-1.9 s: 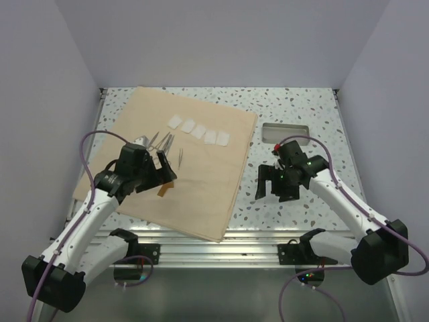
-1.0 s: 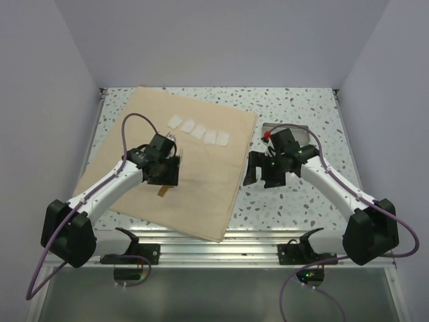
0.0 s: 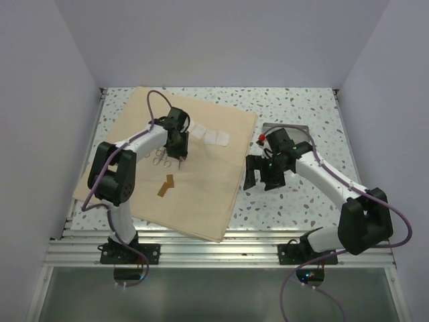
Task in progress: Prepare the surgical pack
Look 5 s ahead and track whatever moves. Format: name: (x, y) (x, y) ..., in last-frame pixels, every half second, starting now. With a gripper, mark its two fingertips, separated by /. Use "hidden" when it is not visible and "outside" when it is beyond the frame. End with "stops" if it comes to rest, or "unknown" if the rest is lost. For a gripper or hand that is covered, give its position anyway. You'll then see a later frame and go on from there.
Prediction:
short steel tweezers: (180, 159) (180, 159) (180, 159) (179, 160) (180, 160) (184, 160) (203, 161) (208, 162) (211, 163) (225, 153) (267, 134)
robot's left gripper: (180, 158)/(185, 158) (180, 155)/(183, 155) (180, 157)/(184, 157) (178, 155)/(184, 155) (177, 159)/(182, 159) (184, 159)/(184, 159) (208, 156)/(208, 156) (211, 158)/(211, 158) (215, 160)/(215, 160) (203, 145)/(213, 144) (176, 150)/(187, 150)
robot's right gripper: (244, 188)/(264, 189) (243, 186)/(263, 187) (240, 179)/(260, 180) (240, 181)/(260, 182) (240, 181)/(260, 182) (234, 169)/(249, 173) (212, 154)/(223, 161) (211, 154)/(221, 159) (212, 154)/(218, 158) (224, 148)/(224, 148) (288, 125)/(288, 126)

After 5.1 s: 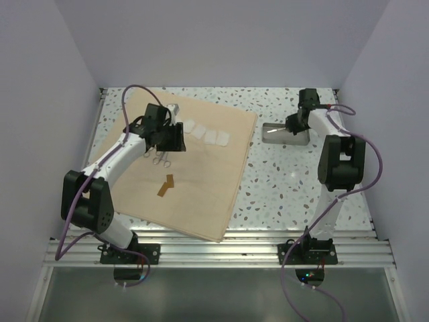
long steel tweezers: (165, 148) (165, 148) (165, 148) (165, 148) (167, 145) (169, 139) (176, 142) (185, 146) (225, 141) (272, 134) (281, 133)
robot's left gripper: (173, 149)/(185, 149) (167, 146)/(177, 146) (161, 141)/(169, 141) (162, 149)/(167, 149) (164, 146)/(165, 146) (164, 134)/(165, 134) (177, 147)/(178, 147) (186, 147)/(187, 147) (170, 130)/(183, 129) (153, 131)/(167, 130) (157, 139)/(167, 138)
robot's right gripper: (286, 129)/(287, 129) (290, 132)/(290, 134) (289, 123)/(293, 131) (261, 134)/(270, 140) (261, 139)/(271, 144) (220, 135)/(234, 141) (188, 133)/(199, 140) (186, 136)/(193, 140) (211, 138)/(211, 138) (290, 132)/(290, 132) (289, 131)/(290, 135)

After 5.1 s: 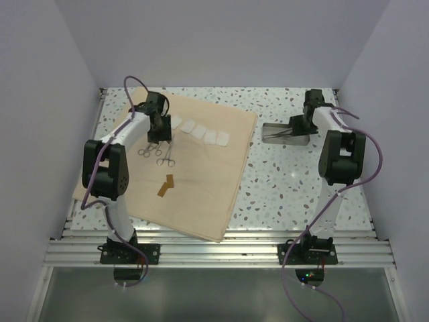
long ring-handled forceps: (168, 152) (168, 152) (172, 152) (181, 152) (182, 152) stops
robot's left gripper: (160, 143)/(169, 142) (167, 150)/(172, 150) (169, 150)/(171, 150) (171, 146)/(171, 146) (170, 149)/(173, 149) (169, 159)/(171, 159) (169, 160)/(170, 160) (170, 157)/(170, 157) (171, 157)/(171, 157) (168, 161)/(173, 161) (169, 162)/(172, 162)
robot's right gripper: (289, 128)/(291, 135) (272, 126)/(279, 133) (270, 137)/(278, 143) (224, 131)/(233, 135) (201, 137)/(209, 142) (203, 142)/(211, 147) (201, 142)/(209, 147) (189, 144)/(198, 149) (184, 150)/(193, 156) (187, 152)/(196, 158) (187, 152)/(196, 158)

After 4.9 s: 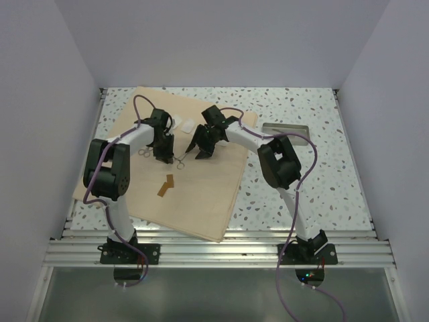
long ring-handled forceps: (184, 154) (184, 154) (184, 154) (185, 155) (185, 156) (184, 158) (181, 162) (181, 163) (181, 163) (194, 158) (230, 148)
robot's left gripper: (169, 162)/(172, 162) (167, 149)/(180, 149) (189, 140)/(198, 142) (192, 143)/(198, 146) (194, 144)/(195, 144) (191, 148)/(191, 148) (189, 146)/(189, 146) (188, 148)/(189, 148) (189, 148)/(189, 148) (167, 136)/(177, 136) (158, 142)/(169, 141)
robot's right gripper: (187, 152)/(196, 158) (197, 150)/(207, 156) (241, 131)/(251, 137) (241, 140)/(251, 146) (232, 141)/(242, 147) (206, 148)/(213, 150) (188, 156)/(196, 159) (183, 155)/(190, 158) (180, 159)/(182, 161) (189, 157)/(189, 157) (264, 108)/(264, 108)

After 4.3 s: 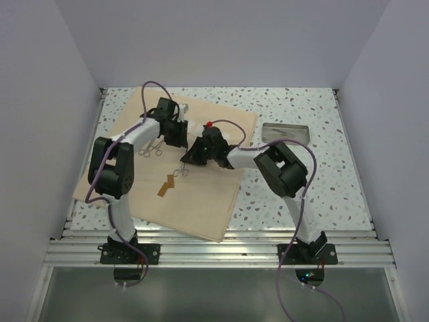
long ring-handled forceps: (183, 162) (218, 151) (254, 141) (286, 133) (285, 133) (285, 133) (285, 133) hidden (285, 133) stops
short ring-handled forceps: (160, 144) (160, 144) (160, 144) (160, 144) (160, 144) (160, 144) (160, 144) (161, 144) (165, 150) (169, 154) (173, 155)
robot's left gripper: (181, 146)/(187, 146) (158, 130)/(169, 129) (157, 145)/(168, 144) (155, 139)/(166, 138) (154, 139)/(165, 138) (158, 137)/(166, 138) (162, 138)/(170, 139) (165, 138)/(166, 138) (169, 143)/(169, 143) (174, 148)/(174, 148) (177, 149)/(177, 149)
robot's right gripper: (183, 160)/(183, 160) (234, 115)/(234, 115) (284, 116)/(284, 117) (288, 128)/(288, 128) (286, 128)/(289, 135) (256, 124)/(263, 129) (256, 133)/(263, 137) (242, 132)/(249, 136) (192, 141)/(197, 143) (173, 150)/(179, 153) (168, 161)/(172, 163)

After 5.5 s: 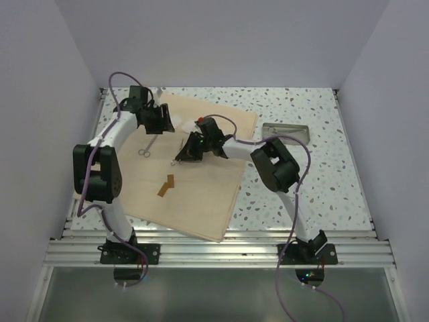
short ring-handled forceps: (178, 153) (245, 117) (267, 126) (285, 133) stops
steel scissors: (149, 145) (149, 145) (149, 145) (149, 145) (149, 145) (149, 145) (154, 147) (158, 149) (161, 152) (163, 153) (164, 154)
robot's left gripper: (163, 132)/(174, 130) (157, 137)/(167, 135) (149, 135)/(161, 132) (141, 131)/(155, 128) (144, 133)/(157, 131) (148, 135)/(159, 134) (157, 136)/(161, 135) (159, 137)/(159, 137) (165, 142)/(165, 142) (168, 142)/(168, 142) (162, 144)/(168, 143)
robot's right gripper: (177, 158)/(177, 158) (257, 112)/(257, 112) (285, 122)/(285, 123) (284, 129)/(285, 130) (280, 128)/(282, 138) (264, 120)/(271, 129) (228, 127)/(235, 133) (178, 141)/(184, 145) (163, 149)/(171, 152) (161, 150)/(168, 153) (168, 153)/(174, 156)

